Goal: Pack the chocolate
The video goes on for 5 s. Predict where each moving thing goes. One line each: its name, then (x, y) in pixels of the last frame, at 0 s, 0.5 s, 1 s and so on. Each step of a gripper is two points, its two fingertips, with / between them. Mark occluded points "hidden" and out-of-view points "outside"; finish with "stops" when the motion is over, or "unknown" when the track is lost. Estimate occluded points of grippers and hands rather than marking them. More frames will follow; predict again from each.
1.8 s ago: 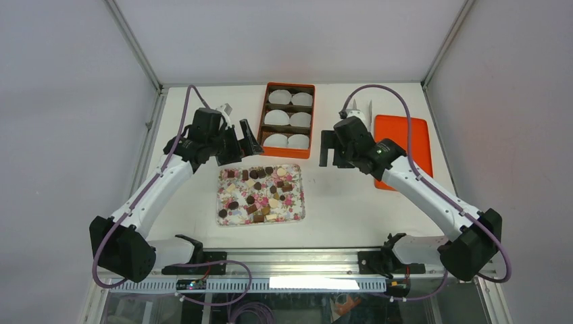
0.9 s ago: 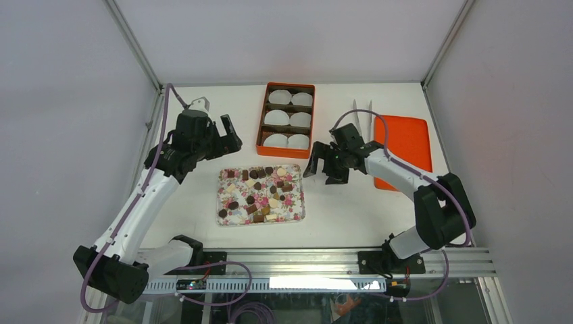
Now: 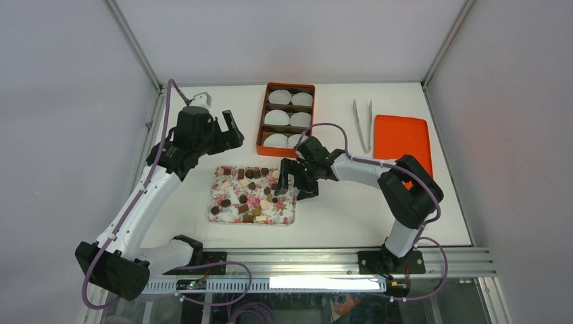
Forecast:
metal tongs: (364, 125) (364, 125) (364, 125) (364, 125) (362, 124) (361, 123) (356, 127) (342, 140) (330, 160) (335, 178) (337, 184)
robot's left gripper: (216, 143)/(242, 136) (227, 147)/(252, 141) (234, 150)/(258, 144) (234, 152)/(259, 147) (235, 152)/(259, 147) (236, 152)/(260, 147) (235, 154)/(260, 148) (235, 150)/(260, 145) (229, 150)/(253, 142) stops
robot's right gripper: (276, 194)/(296, 198) (336, 144)/(360, 153) (353, 117)/(376, 123) (352, 123)/(375, 128) (349, 127)/(368, 130) (352, 126)/(367, 127) (355, 124)/(361, 124) (353, 137)/(354, 137) (324, 163)/(327, 163) (339, 186)/(342, 186) (331, 182)/(341, 182)

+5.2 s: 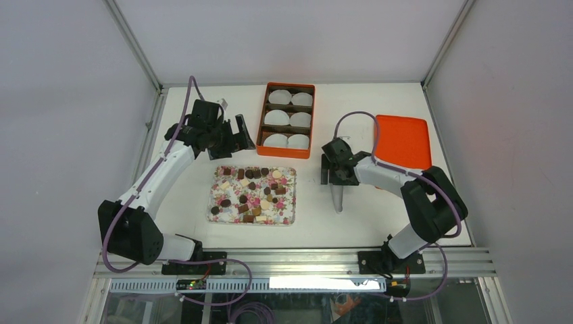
metal tongs: (337, 183) (337, 183) (336, 183) (334, 182) (333, 181) (333, 181) (331, 179) (321, 183) (310, 201) (307, 197) (306, 197)
robot's left gripper: (231, 154)/(254, 147) (231, 154)/(254, 146) (230, 157)/(253, 149) (229, 157)/(253, 149) (229, 157)/(253, 149) (229, 157)/(253, 149) (229, 157)/(253, 149) (222, 155)/(246, 145) (218, 157)/(242, 148) (212, 160)/(235, 147) (212, 162)/(234, 149)
robot's right gripper: (326, 181)/(346, 182) (326, 182)/(349, 183) (325, 185)/(348, 186) (325, 182)/(341, 183) (328, 178)/(338, 179) (325, 180)/(341, 181) (333, 183)/(334, 183) (315, 180)/(317, 179) (311, 205)/(314, 203) (307, 202)/(311, 199) (307, 203)/(312, 199)

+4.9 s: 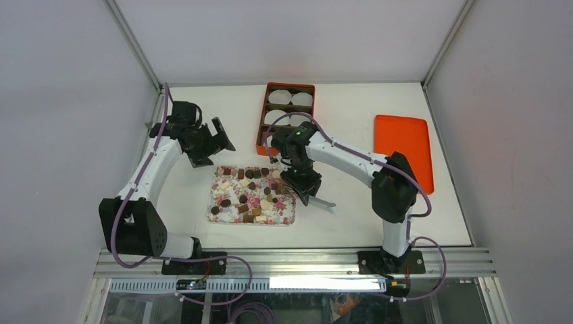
metal tongs: (306, 197) (304, 195) (302, 192) (301, 193) (304, 195) (305, 196) (304, 188) (300, 158) (296, 127) (293, 113) (290, 113)
robot's right gripper: (307, 203)/(311, 199) (306, 204)/(313, 197) (302, 203)/(311, 195) (301, 201)/(307, 195) (303, 205)/(311, 197) (305, 203)/(310, 198) (304, 201)/(309, 196) (300, 144)/(308, 141) (296, 126)/(302, 124) (290, 115)/(296, 115) (286, 110)/(293, 110)

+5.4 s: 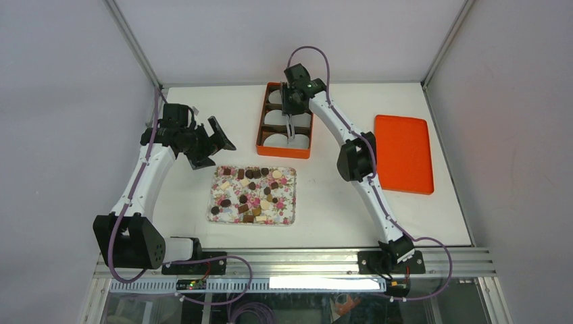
metal tongs: (288, 113) (288, 113) (286, 113) (286, 113) (286, 113) (286, 113) (286, 114) (290, 112) (301, 143) (308, 189) (301, 192)
robot's right gripper: (285, 114)/(291, 114) (284, 113)/(291, 113) (283, 114)/(289, 114) (282, 115)/(288, 115) (282, 115)/(288, 115) (281, 115)/(289, 115) (282, 116)/(289, 116) (286, 117)/(292, 116) (299, 140)/(305, 138) (305, 195)/(310, 193) (301, 198)/(306, 195)

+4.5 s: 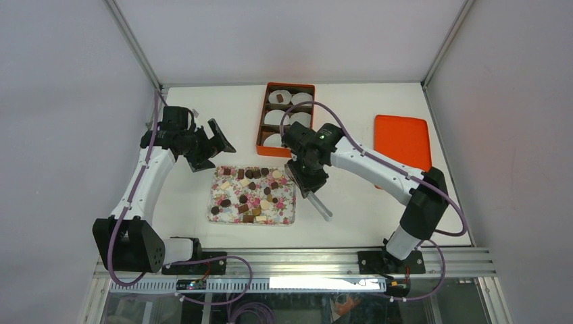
metal tongs: (308, 192) (301, 192) (297, 191) (294, 190) (291, 190) (289, 190) (290, 191) (295, 169) (300, 145) (304, 121) (306, 119)
robot's right gripper: (305, 195)/(310, 193) (301, 198)/(306, 195) (297, 198)/(303, 195) (293, 199)/(301, 194) (290, 198)/(299, 192) (288, 196)/(298, 190) (289, 195)/(297, 191) (293, 189)/(301, 184) (308, 151)/(316, 148) (303, 126)/(312, 123) (308, 120)/(316, 118)

